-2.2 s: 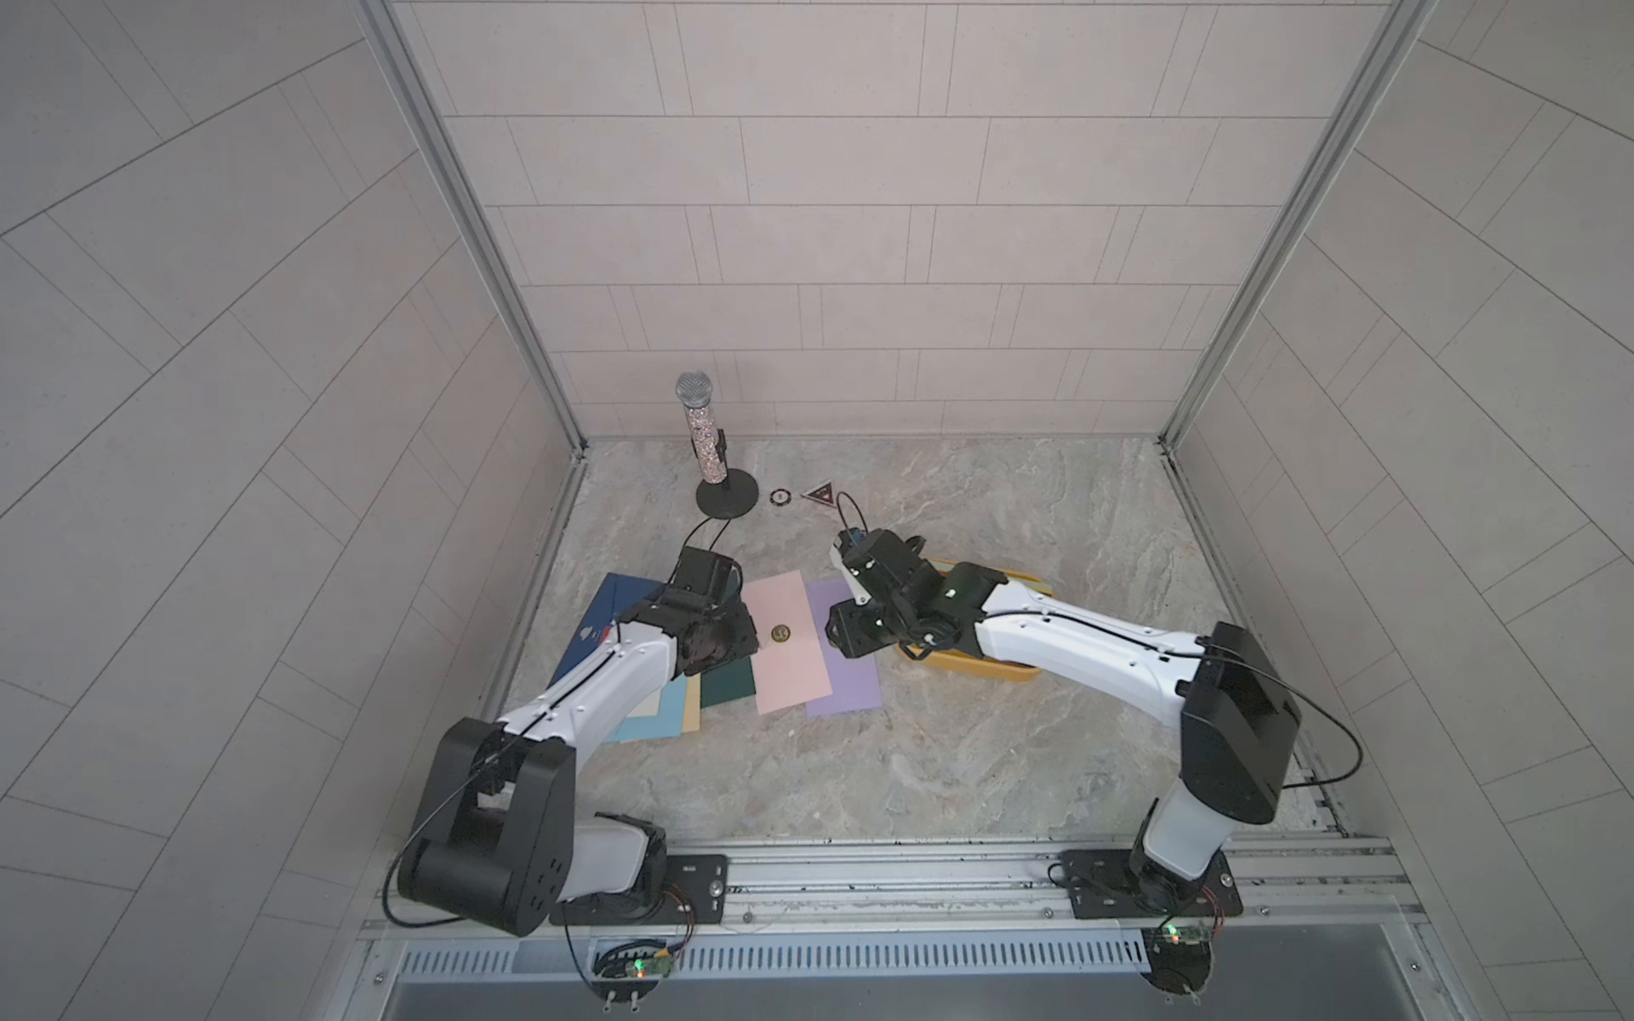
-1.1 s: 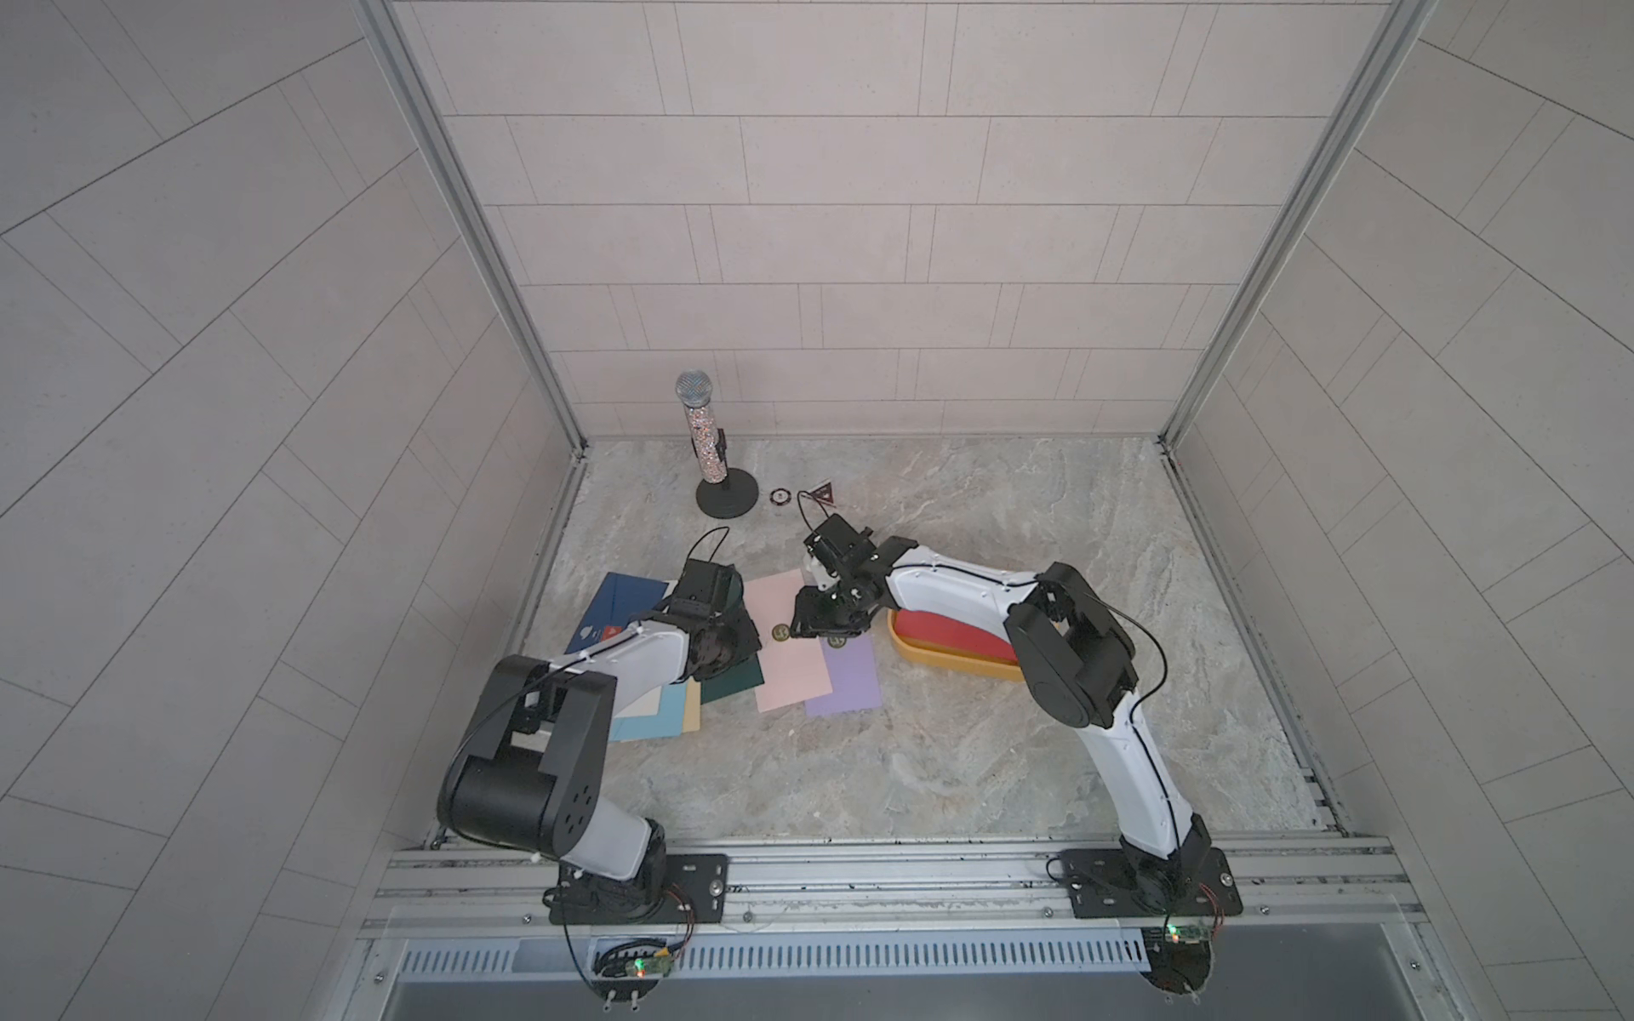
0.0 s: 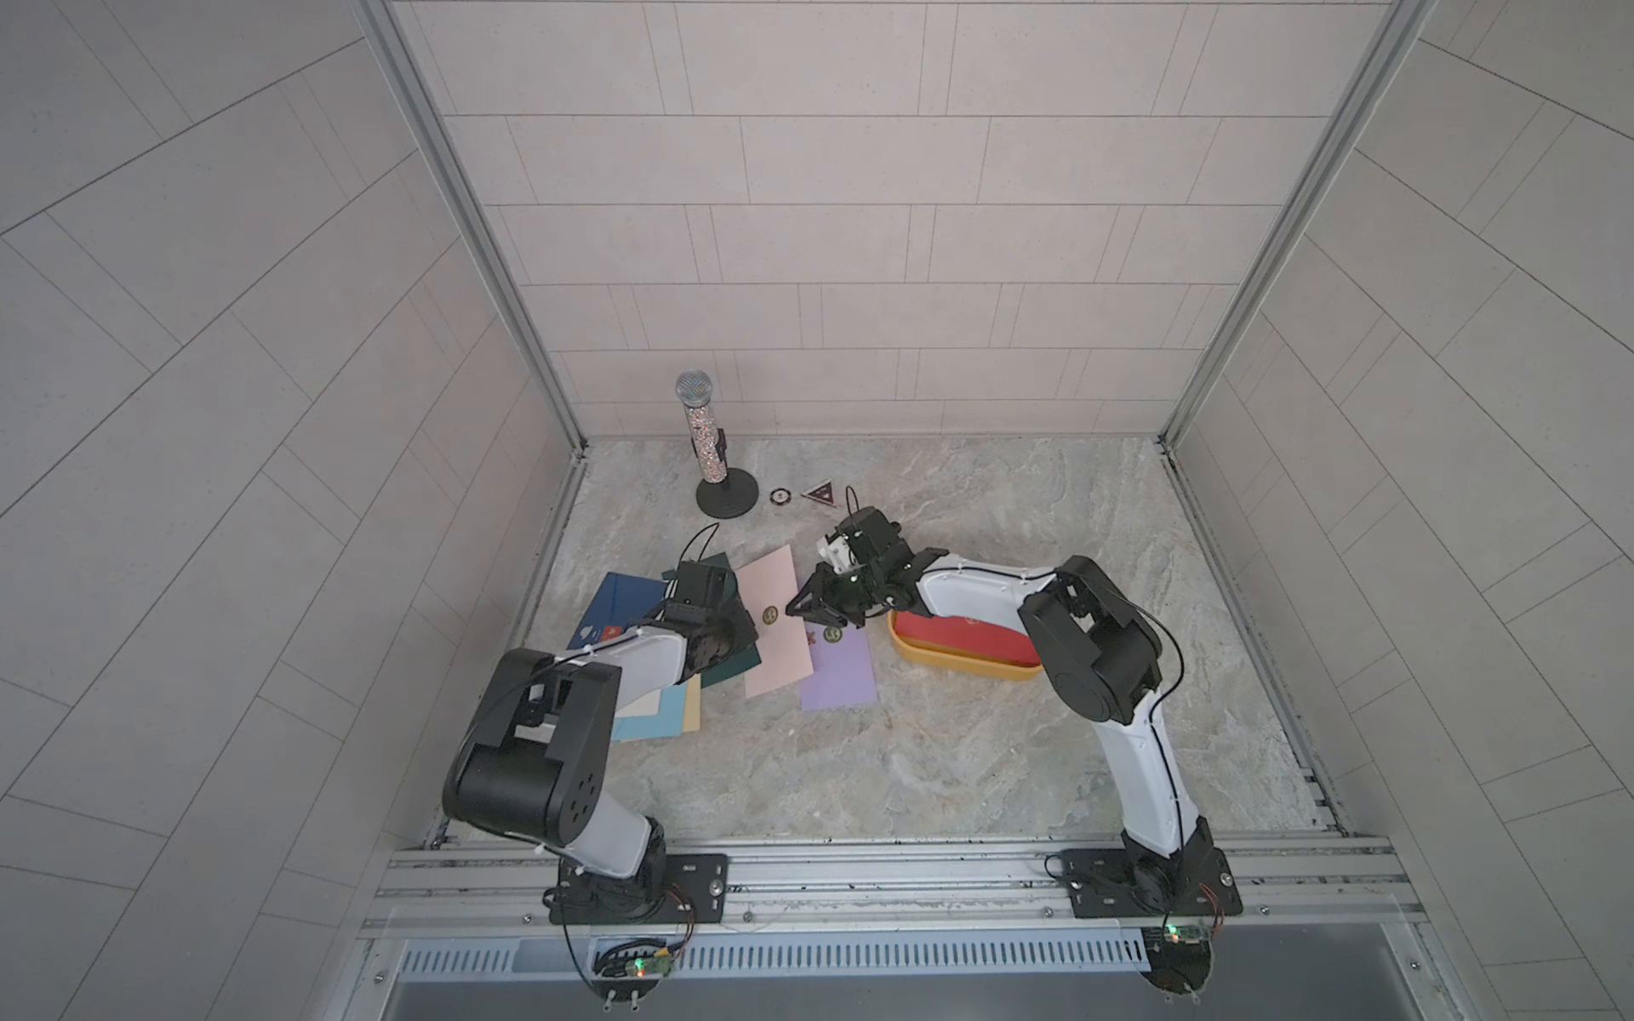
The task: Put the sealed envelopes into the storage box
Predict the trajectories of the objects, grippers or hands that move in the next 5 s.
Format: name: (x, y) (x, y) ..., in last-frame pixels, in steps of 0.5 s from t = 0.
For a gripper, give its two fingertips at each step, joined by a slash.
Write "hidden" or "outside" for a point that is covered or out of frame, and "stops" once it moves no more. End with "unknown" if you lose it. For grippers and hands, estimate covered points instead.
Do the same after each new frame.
pink envelope: (771, 623) (786, 601) (820, 561) (835, 585) (835, 597) (835, 607) (861, 567) (950, 542) (970, 592) (967, 617) (965, 616)
left gripper: (756, 636)/(748, 646) (763, 621)/(754, 639) (782, 590)/(771, 619) (827, 582)/(825, 590) (825, 590)/(822, 597) (822, 595)/(822, 600) (858, 560)/(856, 566) (943, 547)/(940, 552) (960, 595)/(960, 600) (960, 607)/(960, 614) (964, 575)/(964, 591)
right gripper: (784, 607)/(792, 615) (793, 606)/(797, 611) (826, 571)/(829, 576) (848, 592)/(850, 597) (853, 605)/(855, 613) (855, 607)/(860, 620) (972, 630)/(990, 661) (1029, 694)/(1045, 735) (1042, 714)/(1059, 755) stops

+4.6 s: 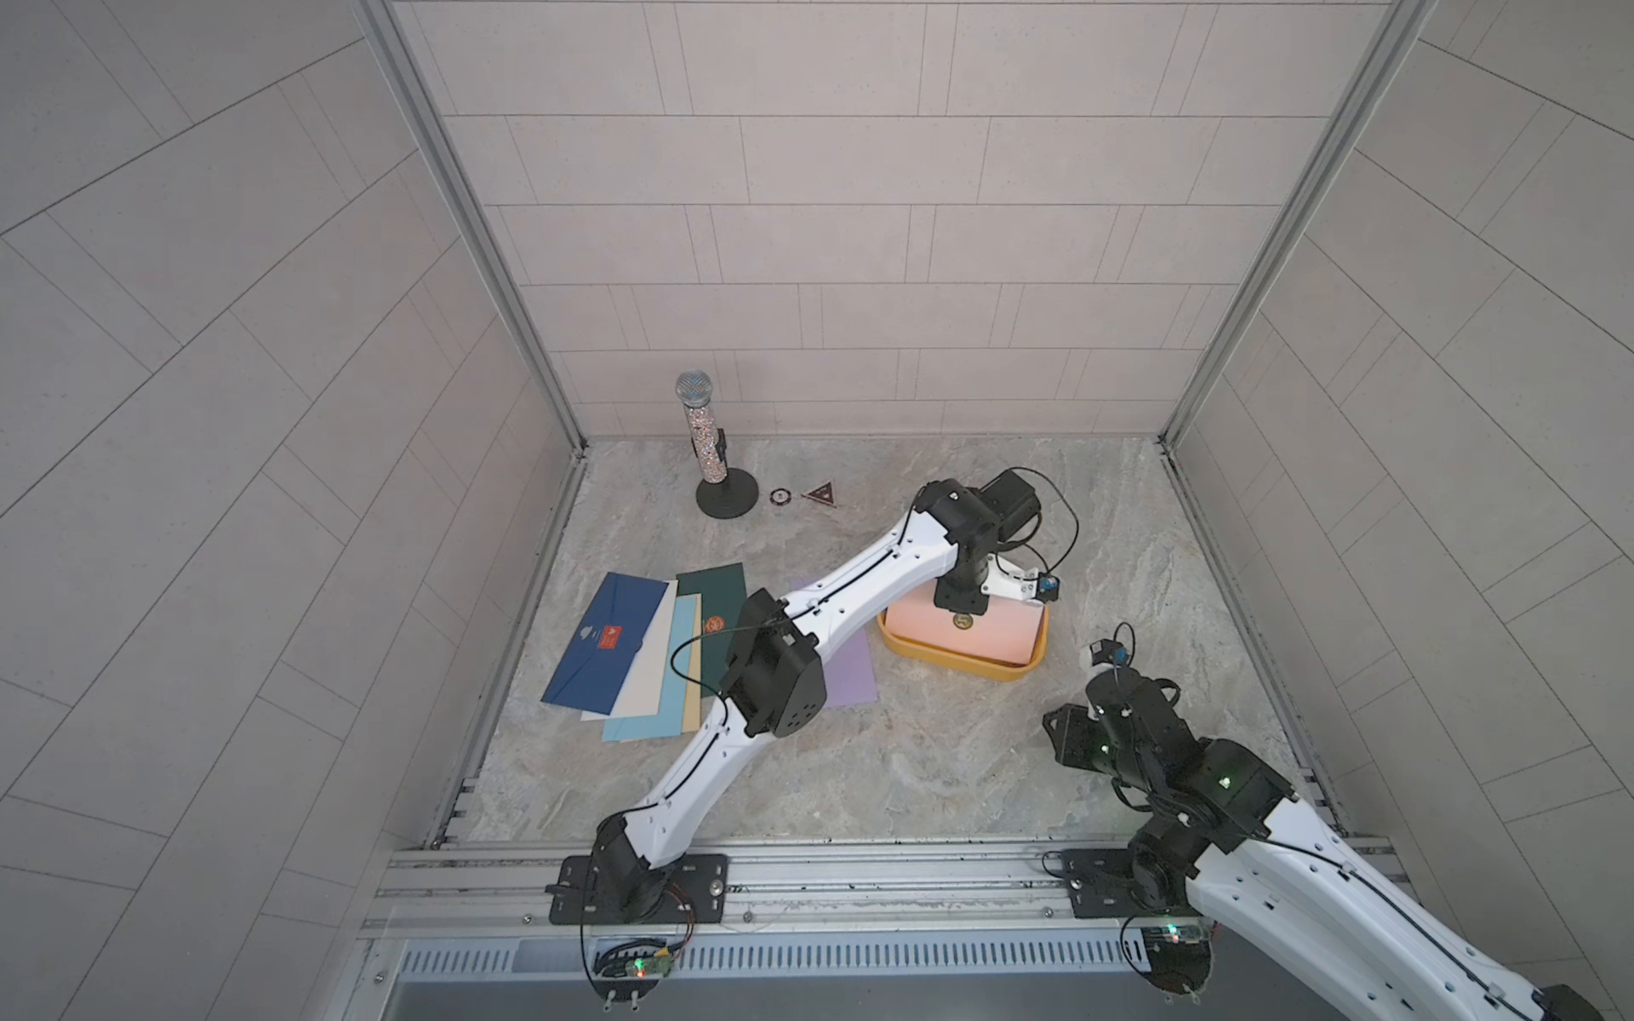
pink envelope: (965, 620) (965, 615) (960, 610) (966, 610) (988, 610) (988, 610) (990, 610) (1000, 607) stops
lavender envelope: (835, 641) (835, 641) (835, 641) (835, 641) (835, 641) (835, 641) (834, 638) (844, 628) (891, 628) stops
yellow storage box: (965, 623) (965, 623) (963, 618) (968, 617) (988, 612) (988, 610) (990, 607) (1000, 607) stops
left gripper: (960, 607)/(960, 615) (965, 567)/(965, 585) (790, 600)/(780, 618) (759, 653)/(748, 670) (778, 658)/(773, 673) (801, 643)/(795, 657) (821, 628)/(813, 641) (826, 621)/(819, 633) (831, 625)/(824, 635) (817, 650)/(809, 661) (790, 678)/(783, 693)
right gripper: (1042, 717)/(1059, 758) (1039, 717)/(1057, 758) (950, 658)/(970, 698) (818, 626)/(835, 663) (851, 600)/(863, 629) (844, 611)/(852, 633) (837, 620)/(842, 634) (831, 613)/(839, 621) (825, 597)/(836, 607) (855, 627)/(867, 646) (849, 643)/(861, 668)

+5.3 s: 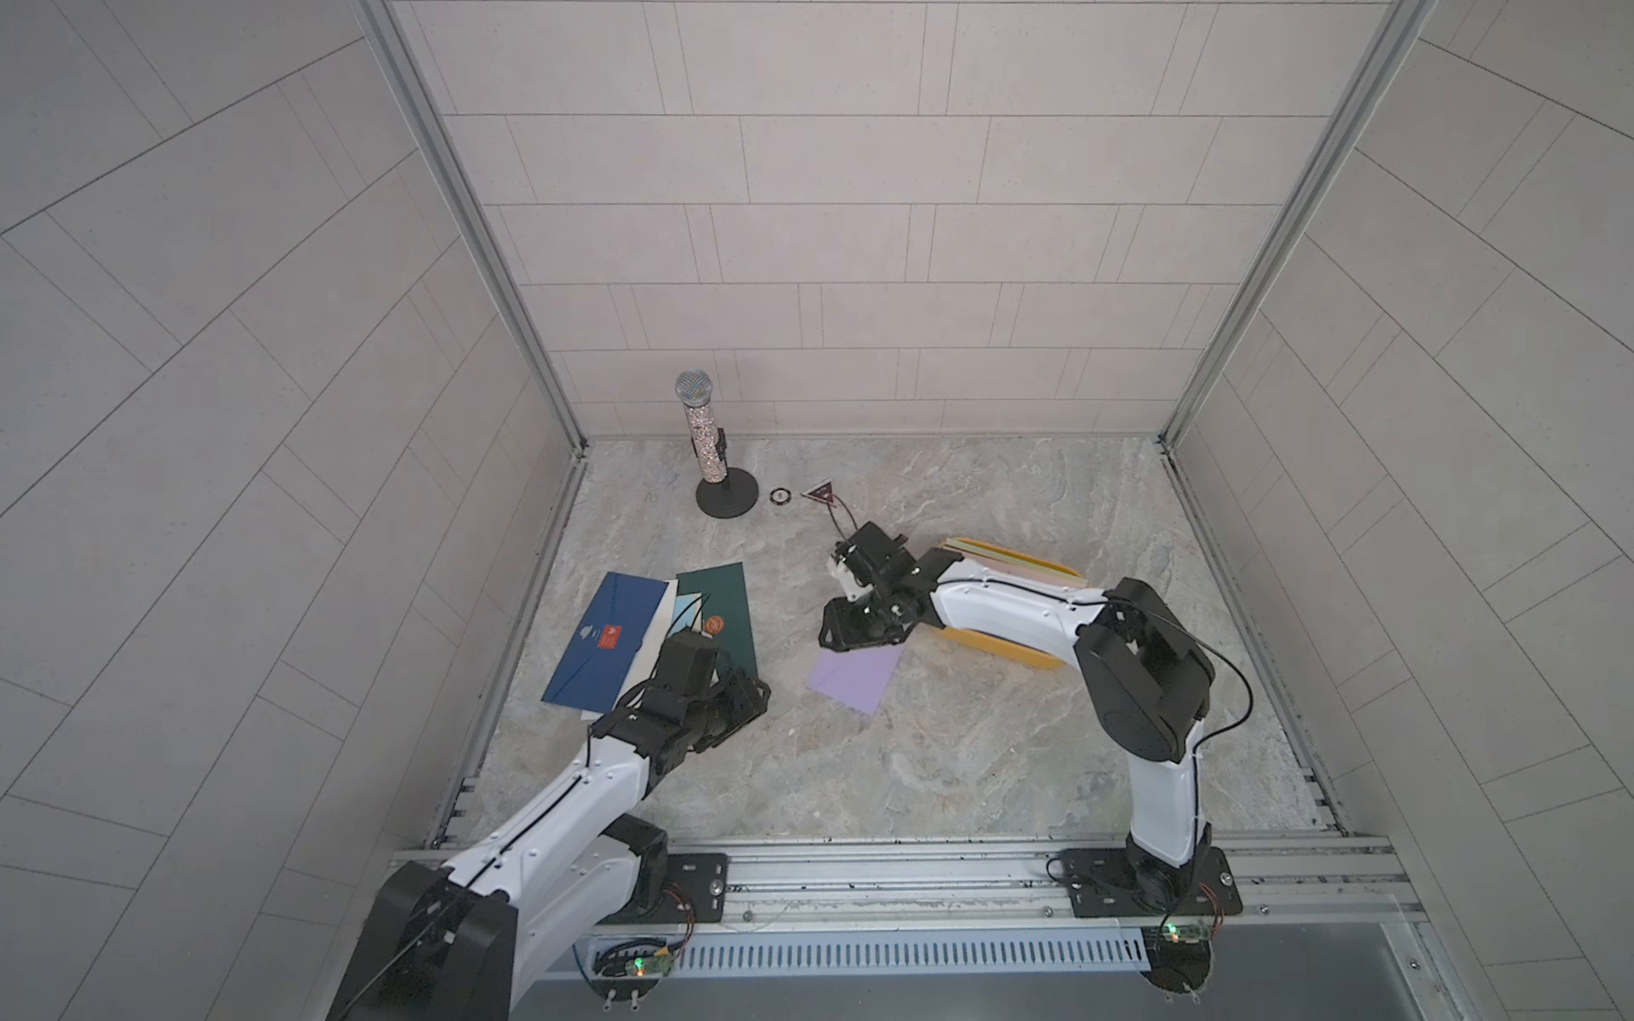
pink envelope: (1006, 607) (1039, 610) stops
yellow storage box: (1006, 605) (1042, 613) stops
left gripper: (768, 689)/(763, 707) (774, 702)/(766, 720) (794, 705)/(784, 721) (822, 695)/(812, 709) (845, 676)/(834, 689) (843, 676)/(833, 688) (845, 672)/(834, 685) (845, 669)/(835, 684) (843, 670)/(833, 686) (833, 668)/(821, 690) (828, 640)/(809, 675)
right gripper: (820, 630)/(832, 648) (881, 574)/(891, 597) (874, 563)/(879, 582) (875, 570)/(877, 586) (884, 594)/(886, 608) (880, 590)/(890, 599) (891, 590)/(899, 598) (904, 587)/(908, 592) (916, 591)/(919, 596) stops

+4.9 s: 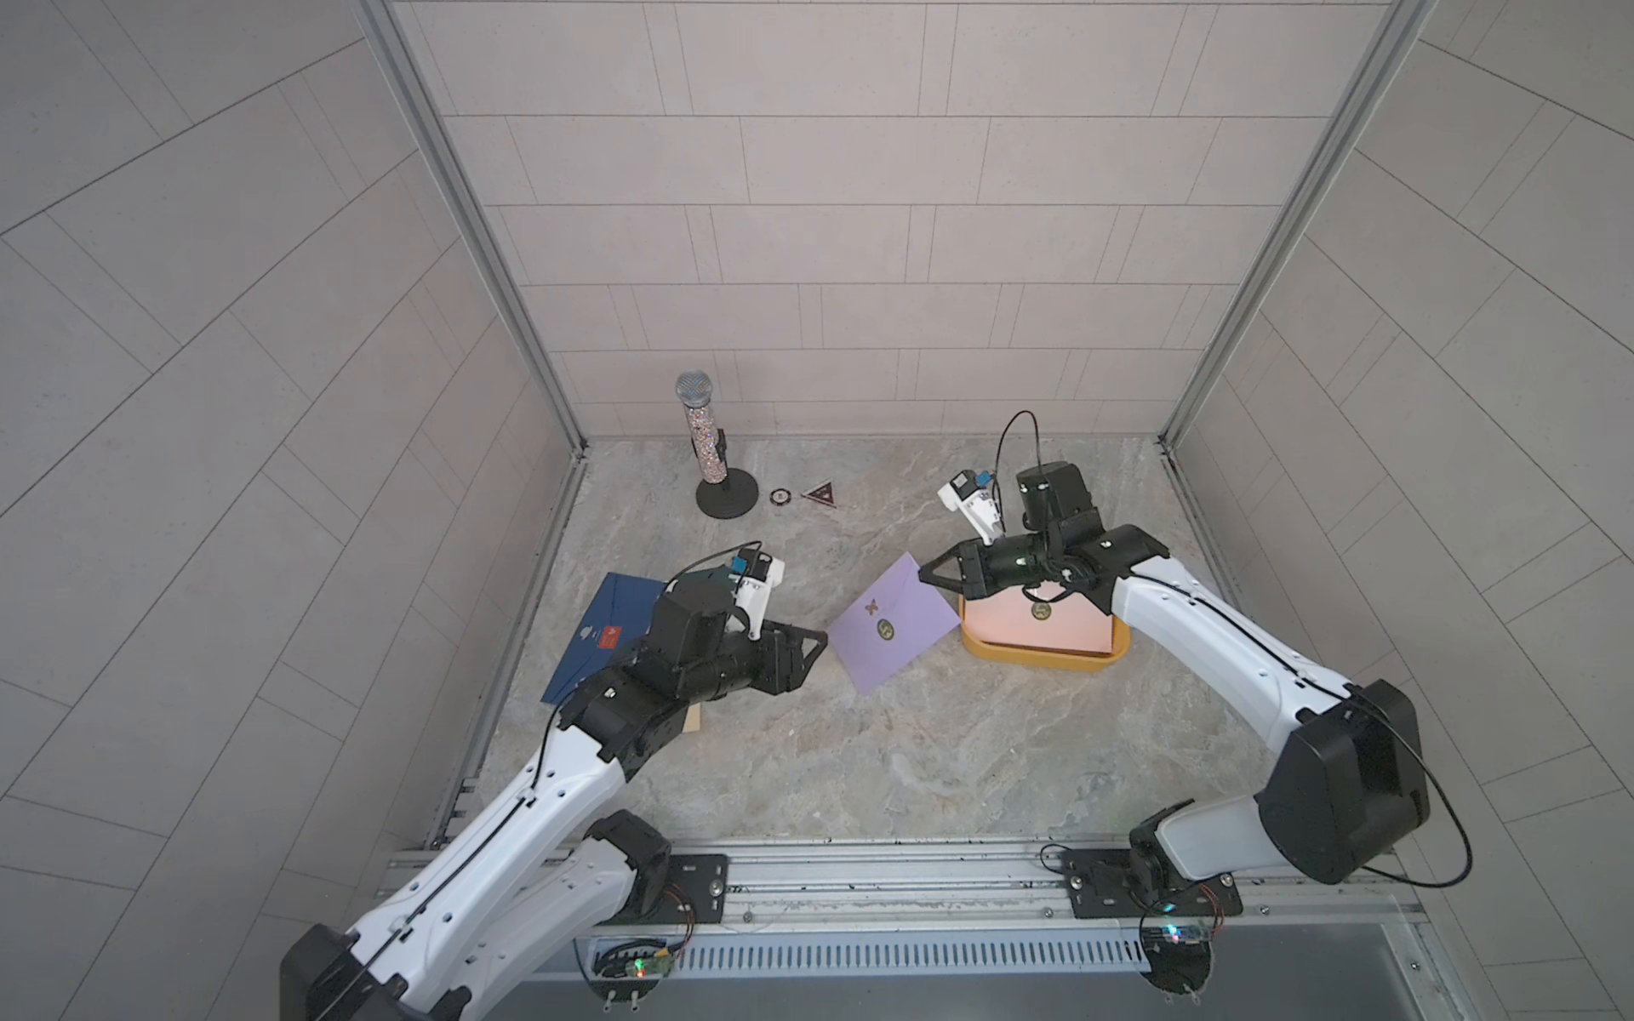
pink envelope: (1039, 610) (1039, 610) (1039, 610) (1039, 610) (1039, 610) (1039, 610) (1039, 610) (1025, 613) (977, 615) (948, 615) (945, 615)
lavender envelope: (891, 623) (858, 653) (849, 661) (840, 669) (843, 641) (922, 578) (1017, 590) (1027, 610) (977, 607) (946, 608) (945, 613)
yellow storage box: (1042, 613) (1042, 613) (1042, 613) (1042, 613) (1042, 613) (1042, 613) (1042, 613) (1028, 614) (978, 615) (948, 614) (945, 613)
left gripper: (827, 636)/(804, 674) (832, 659)/(830, 679) (829, 661)/(827, 675) (826, 662)/(824, 671) (835, 633)/(832, 638) (914, 572)/(912, 577) (1007, 581)/(1004, 586) (1009, 608)/(1006, 613) (963, 605)/(960, 610) (940, 604)/(937, 609) (937, 610)/(932, 618)
right gripper: (919, 572)/(922, 577) (904, 605)/(906, 610) (902, 605)/(905, 619) (900, 605)/(904, 628) (957, 600)/(965, 630) (1083, 628)/(1099, 657) (1122, 679)/(1144, 705) (1122, 692)/(1145, 717) stops

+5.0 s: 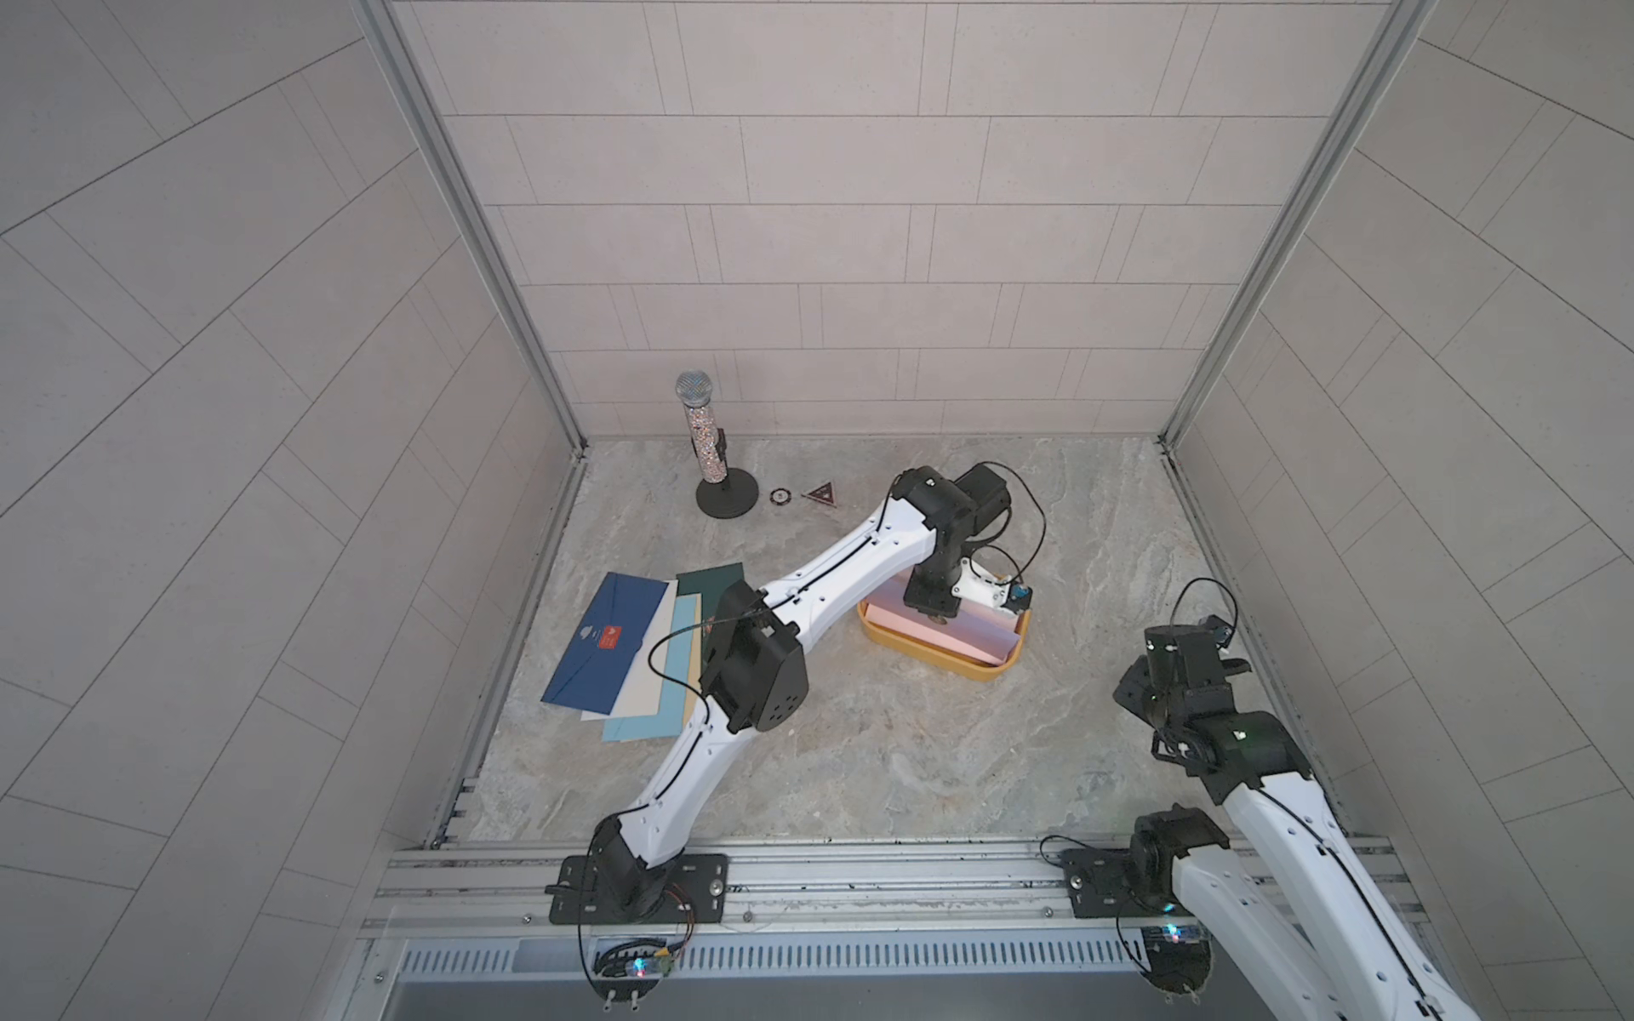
navy blue envelope: (605, 643) (605, 643) (605, 643) (605, 643) (613, 642) (658, 648) (718, 662) (722, 668) (725, 674) stops
dark green envelope: (717, 630) (717, 630) (717, 630) (717, 630) (725, 630) (766, 649) (823, 682) (830, 687) stops
cream envelope: (633, 651) (633, 651) (633, 651) (633, 651) (644, 649) (689, 655) (747, 674) (752, 685) stops
light blue envelope: (654, 669) (654, 669) (654, 669) (654, 669) (661, 666) (698, 677) (750, 702) (759, 715) (768, 727) stops
pale yellow envelope: (666, 669) hidden hidden (666, 669) (672, 666) (708, 679) (760, 707) (768, 720) (776, 733) stops
left gripper: (937, 610)/(932, 618) (948, 570)/(940, 586) (792, 595)/(778, 610) (693, 617)/(657, 640) (710, 615)/(655, 650) (754, 634)/(699, 661) (800, 661)/(742, 681) (755, 636)/(698, 665) (710, 610)/(654, 648) (716, 639)/(665, 680) (723, 659)/(676, 703)
right gripper: (1113, 692)/(1139, 717) (1111, 690)/(1137, 715) (1005, 657)/(1029, 692) (913, 647)/(937, 688) (903, 659)/(931, 702) (935, 659)/(968, 707) (948, 666)/(982, 715) (875, 678)/(904, 715) (802, 689)/(825, 715) (773, 676)/(793, 696) (754, 662)/(770, 676)

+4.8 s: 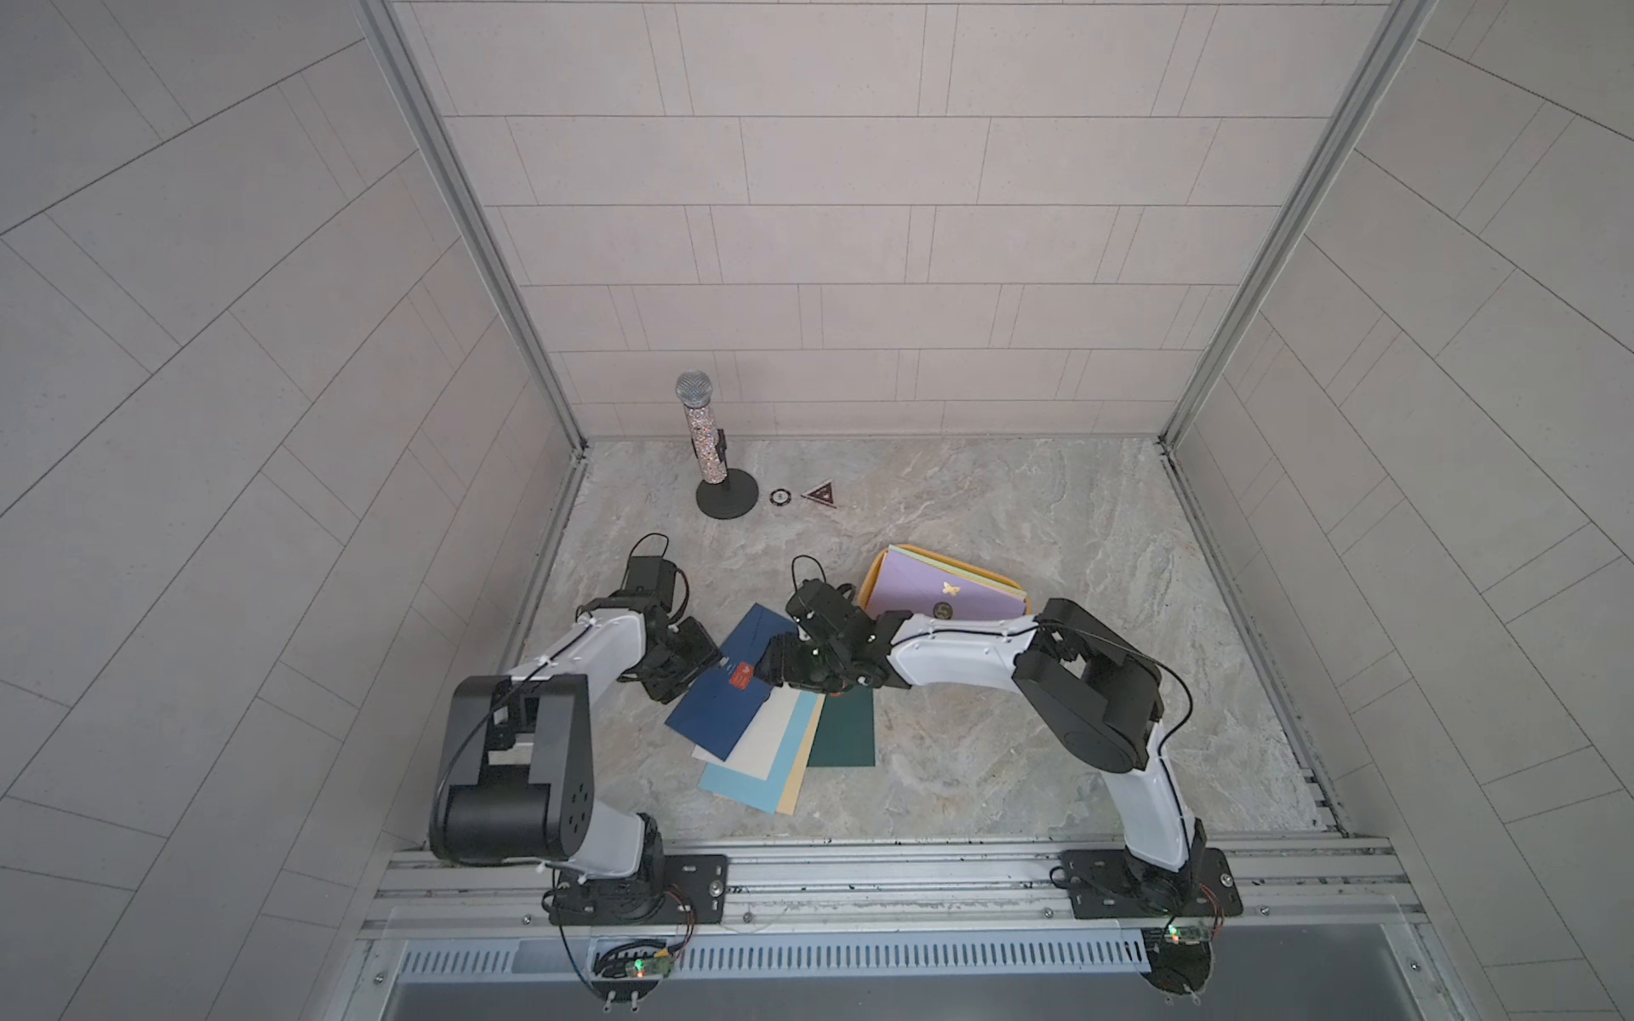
navy blue envelope: (735, 682) (735, 682) (746, 667) (797, 596) (816, 589) (811, 593) (809, 564) (894, 557) (932, 586) (930, 609) (936, 615)
left gripper: (720, 656)/(671, 699) (729, 662)/(682, 708) (734, 653)/(692, 696) (754, 600)/(732, 629) (789, 588)/(777, 599) (788, 589)/(786, 594) (788, 564)/(785, 569) (846, 562)/(843, 567) (884, 586)/(882, 591) (908, 603)/(906, 609) (920, 601)/(916, 608)
right gripper: (756, 669)/(774, 684) (752, 652)/(765, 663) (767, 640)/(772, 645) (813, 572)/(816, 578) (838, 562)/(841, 568) (853, 563)/(858, 573) (940, 573)/(959, 600) (1047, 637)/(1060, 675) (1073, 659)/(1079, 696) stops

